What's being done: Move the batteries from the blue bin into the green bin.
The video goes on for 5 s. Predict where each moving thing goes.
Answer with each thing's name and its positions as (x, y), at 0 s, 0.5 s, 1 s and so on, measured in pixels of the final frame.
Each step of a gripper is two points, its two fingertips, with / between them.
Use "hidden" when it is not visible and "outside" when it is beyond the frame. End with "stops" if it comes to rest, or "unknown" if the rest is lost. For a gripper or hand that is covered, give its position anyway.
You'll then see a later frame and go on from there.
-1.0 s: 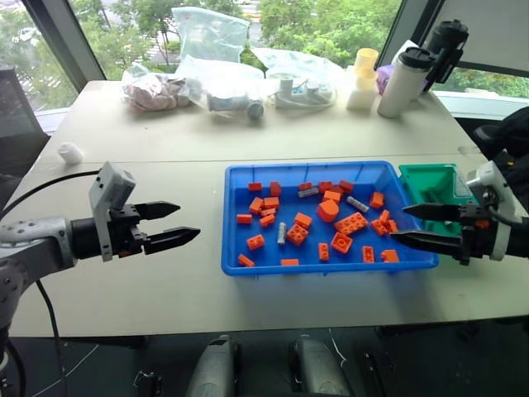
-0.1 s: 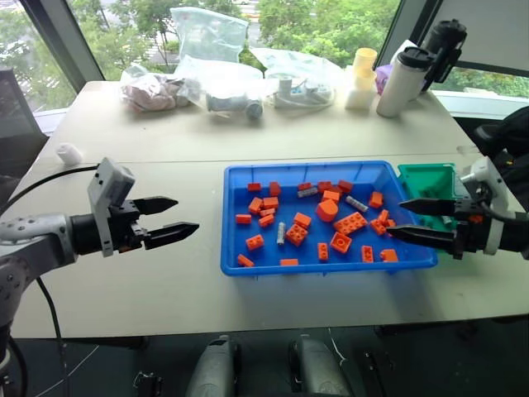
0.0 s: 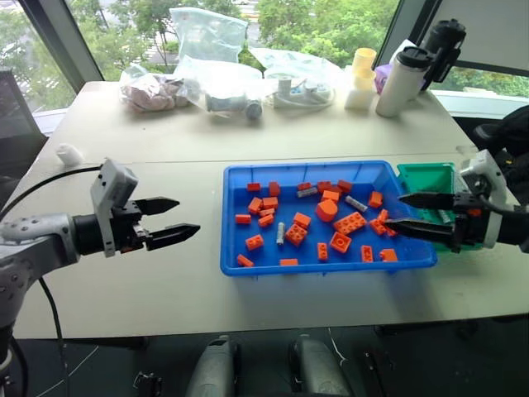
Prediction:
gray battery: (282, 233) (282, 233) (282, 233) (282, 233) (280, 233) (279, 232) (329, 213) (412, 184) (432, 161) (439, 171) (444, 197)
green bin: (445, 207) (445, 207) (445, 207) (445, 207) (445, 207) (445, 207) (447, 207) (452, 208) (457, 208) (456, 206) (453, 205)
square orange brick: (297, 235) (297, 235) (297, 235) (297, 236) (302, 245) stops
left gripper: (180, 203)/(201, 227) (198, 194)/(211, 232) (210, 202)/(224, 238) (217, 197)/(232, 231) (221, 193)/(238, 225) (221, 190)/(239, 222) (241, 192)/(256, 225) (269, 193)/(279, 230) (268, 189)/(279, 226) (259, 178)/(271, 214) (245, 164)/(259, 198)
right gripper: (397, 198)/(383, 223) (300, 211)/(295, 240) (282, 219)/(268, 236) (281, 226)/(269, 238) (280, 232)/(267, 244) (281, 230)/(275, 238) (332, 210)/(326, 217) (414, 182)/(407, 188) (433, 162)/(425, 166) (445, 146)/(427, 152) (460, 127)/(425, 138)

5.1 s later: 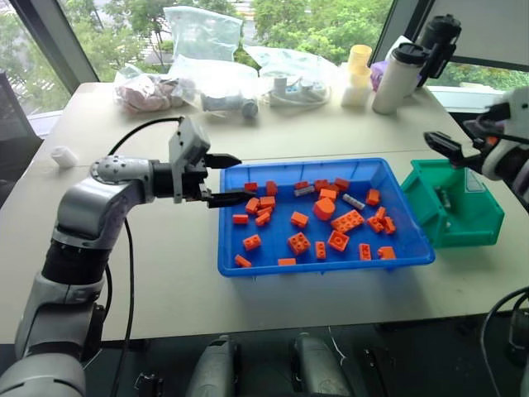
gray battery: (308, 192) (306, 192) (303, 193) (300, 194) (383, 149) (457, 156) hidden hidden hidden hidden hidden
gray battery: (358, 204) (359, 204) (360, 204) (360, 203) (360, 203) (360, 203) (360, 203) (360, 203) (360, 203) (368, 189) (418, 144)
long orange brick: (351, 223) (351, 223) (351, 223) (351, 223) (351, 223) (351, 223) (351, 223) (351, 223) (353, 224) (360, 228) (362, 227)
left gripper: (242, 161)/(257, 194) (230, 159)/(244, 193) (223, 165)/(239, 199) (217, 171)/(233, 204) (247, 159)/(261, 194) (289, 147)/(300, 185) (286, 158)/(296, 197) (269, 174)/(278, 213) (262, 178)/(269, 218) (264, 175)/(272, 214) (277, 162)/(288, 201)
right gripper: (463, 123)/(424, 135) (386, 136)/(360, 149) (348, 164)/(332, 174) (310, 192)/(305, 198) (390, 154)/(383, 160) (468, 172)/(453, 177) (455, 183)/(430, 193) (401, 181)/(373, 198) (370, 191)/(353, 211) (363, 186)/(356, 193) (413, 138)/(406, 143)

